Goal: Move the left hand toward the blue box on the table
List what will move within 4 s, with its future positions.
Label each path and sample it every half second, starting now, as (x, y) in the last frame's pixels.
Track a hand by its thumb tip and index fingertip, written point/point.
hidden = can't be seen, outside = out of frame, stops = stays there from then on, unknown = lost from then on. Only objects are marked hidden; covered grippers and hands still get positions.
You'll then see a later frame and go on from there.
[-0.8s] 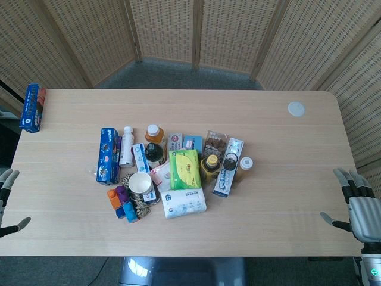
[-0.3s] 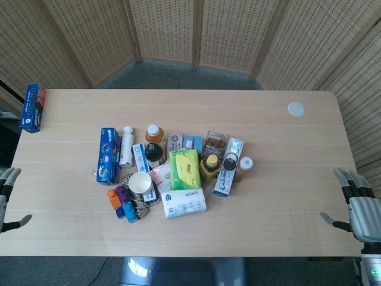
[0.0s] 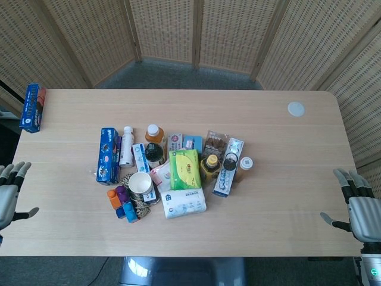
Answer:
small translucent white packet: (93, 170) (93, 170) (93, 170) (93, 170) (93, 170) (93, 171) (92, 171) (86, 164) (77, 151)
left robot hand: (38, 209)/(30, 163) (60, 196)/(57, 154) (78, 188)/(78, 149) (88, 187)/(90, 150) (95, 187)/(96, 154) (96, 185)/(96, 161) (96, 181)/(94, 165) (91, 171)/(89, 156) (83, 157)/(79, 142)

